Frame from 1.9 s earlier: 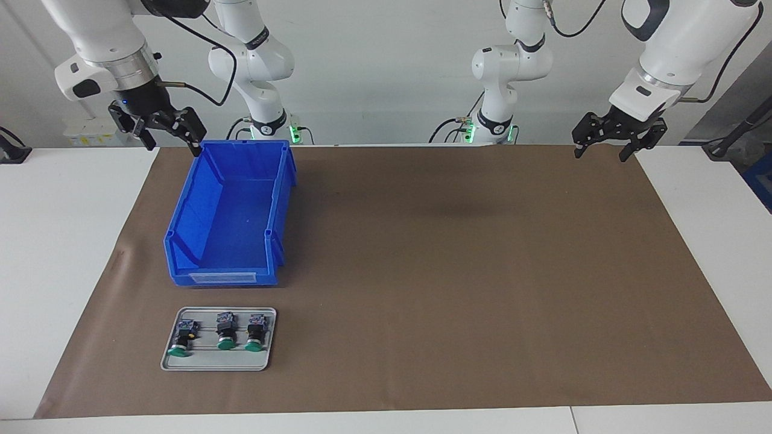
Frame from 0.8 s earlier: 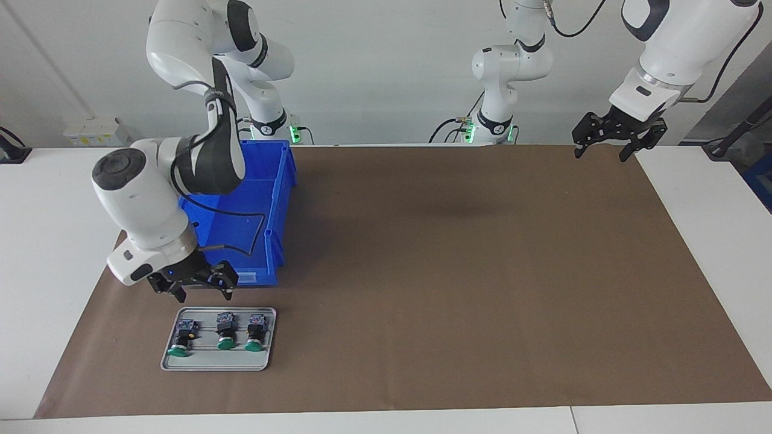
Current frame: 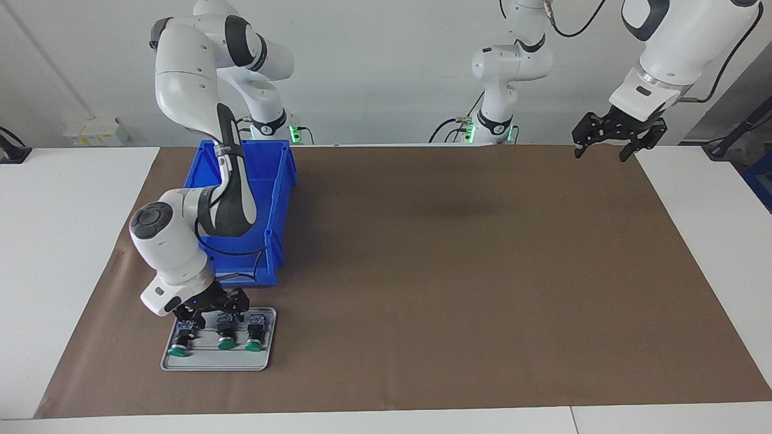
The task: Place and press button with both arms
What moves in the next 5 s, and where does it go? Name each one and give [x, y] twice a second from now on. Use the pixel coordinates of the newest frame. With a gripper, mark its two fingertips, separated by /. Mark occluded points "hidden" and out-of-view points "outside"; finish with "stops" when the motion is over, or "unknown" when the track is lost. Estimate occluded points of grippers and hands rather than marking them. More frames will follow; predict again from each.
green-capped push button: [227, 330] [220, 330] [214, 329] [214, 293] [287, 257] [384, 234] [412, 236] [421, 242] [431, 249] stops
robot's left gripper: [581, 154]/[623, 157] [581, 154]/[623, 157] [581, 154]/[623, 157] [581, 154]/[623, 157] [581, 154]/[623, 157] [581, 154]/[623, 157] [581, 154]/[623, 157] [581, 154]/[623, 157] [580, 154]/[622, 157] [569, 163]/[613, 169] [530, 170]/[570, 187]
robot's right gripper: [204, 326]/[240, 320] [210, 328]/[234, 324] [211, 325]/[227, 324] [207, 280]/[222, 288] [303, 242]/[309, 255] [403, 227]/[406, 239] [433, 243]/[435, 254] [440, 244]/[441, 255] [442, 244]/[445, 258] [409, 239]/[420, 258] [311, 237]/[332, 257]

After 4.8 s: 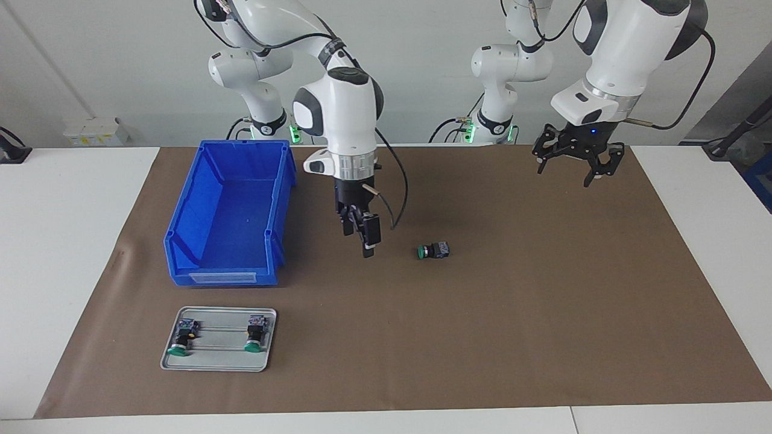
green-capped push button: [433, 251] [433, 251] [433, 251] [433, 251] [433, 251] [433, 251] [432, 251] [432, 251] [438, 254] [465, 246] [493, 239]
robot's left gripper: [544, 171]/[587, 182] [500, 185]/[532, 209] [455, 214]/[474, 241] [424, 229]/[437, 255] [419, 235]/[431, 260] [418, 241]/[429, 266] [417, 246]/[427, 266] [419, 251]/[425, 263] [423, 253]/[429, 266] [459, 247]/[467, 260] [487, 236]/[495, 250]
robot's right gripper: [350, 236]/[368, 256] [234, 221]/[262, 239] [161, 171]/[199, 182] [151, 140]/[193, 147] [136, 139]/[178, 146] [145, 138]/[188, 143] [149, 138]/[192, 143] stops

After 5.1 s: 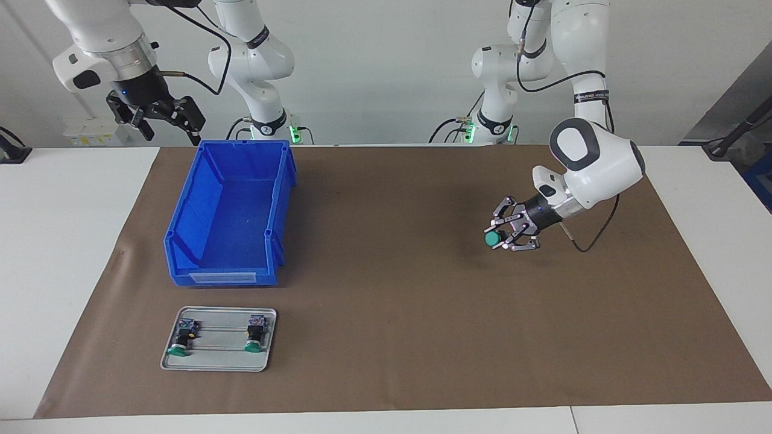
green-capped push button: [497, 237] [484, 233] [468, 233] [463, 231] [459, 229] stops
robot's left gripper: [488, 234]/[495, 248] [476, 228]/[485, 241] [463, 226]/[472, 238] [456, 224]/[465, 236] [454, 221]/[463, 233] [453, 219]/[461, 231] [450, 209]/[468, 233] [457, 208]/[475, 232] [482, 208]/[497, 231] [495, 205]/[510, 230] [513, 192]/[529, 213]

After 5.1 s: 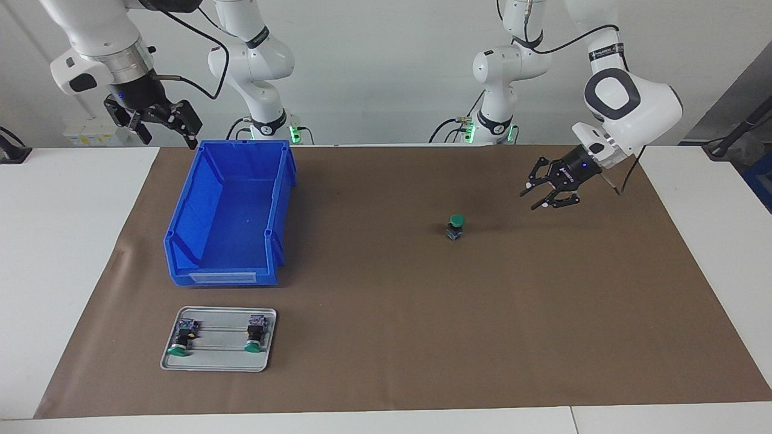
robot's left gripper: [522, 195]/[534, 209] [526, 198]/[527, 199] [485, 207]/[485, 207] [462, 216]/[462, 217] [458, 219]/[458, 219] [458, 219]/[459, 219] [464, 218]/[467, 219] [498, 215]/[523, 219] [540, 207]/[576, 209] [571, 179]/[612, 180] [577, 163]/[620, 163]
robot's right gripper: [150, 141]/[193, 146] [149, 142]/[193, 147] [151, 142]/[195, 147] [151, 142]/[195, 147] [151, 143]/[195, 147] [152, 143]/[195, 147] [152, 143]/[195, 147] [180, 146]/[225, 148] [325, 182]/[365, 180] [416, 206]/[451, 199] [442, 214]/[476, 204]

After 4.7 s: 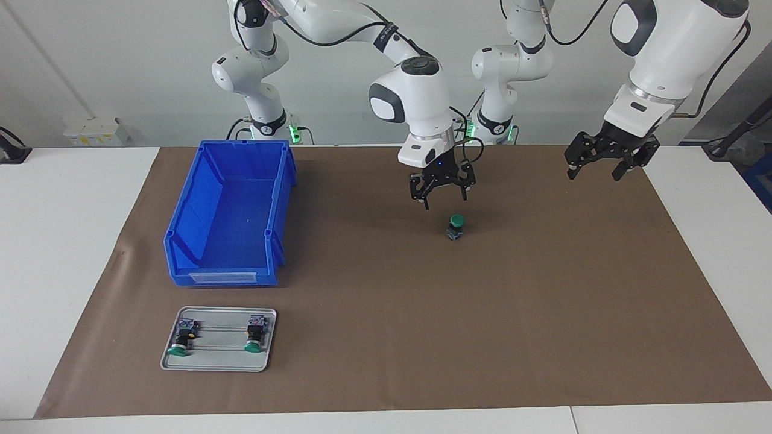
green-capped push button: [455, 227] [455, 227] [455, 227] [455, 227] [456, 227] [457, 227] [378, 224] [292, 221] [231, 235] [230, 242] [233, 242]
robot's left gripper: [575, 175]/[617, 175] [575, 154]/[617, 155] stops
robot's right gripper: [430, 209]/[464, 200] [442, 219]/[474, 209] [440, 229]/[468, 219] [446, 231]/[469, 220] [452, 230]/[468, 223] [453, 231]/[463, 226] [406, 228]/[421, 224] [282, 224]/[299, 222] [220, 238]/[236, 235] [225, 246]/[239, 244] [227, 244]/[240, 242]

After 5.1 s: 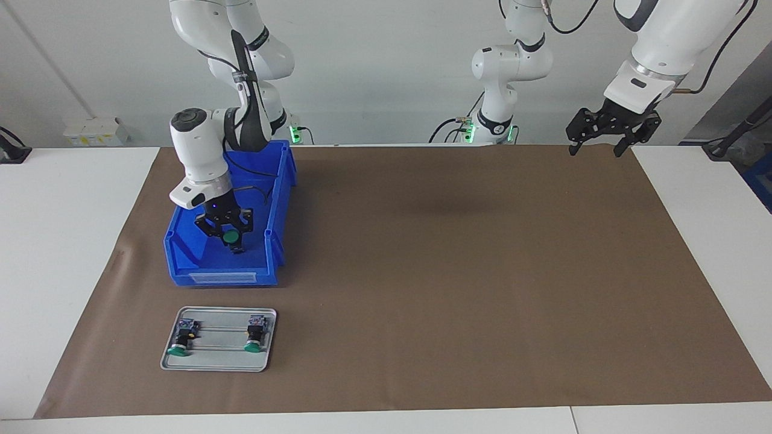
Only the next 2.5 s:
robot's right gripper: [227, 245]/[241, 243] [215, 240]/[248, 236] [194, 216]/[235, 216] [154, 161]/[200, 162] [147, 155]/[193, 157] [152, 154]/[198, 156]

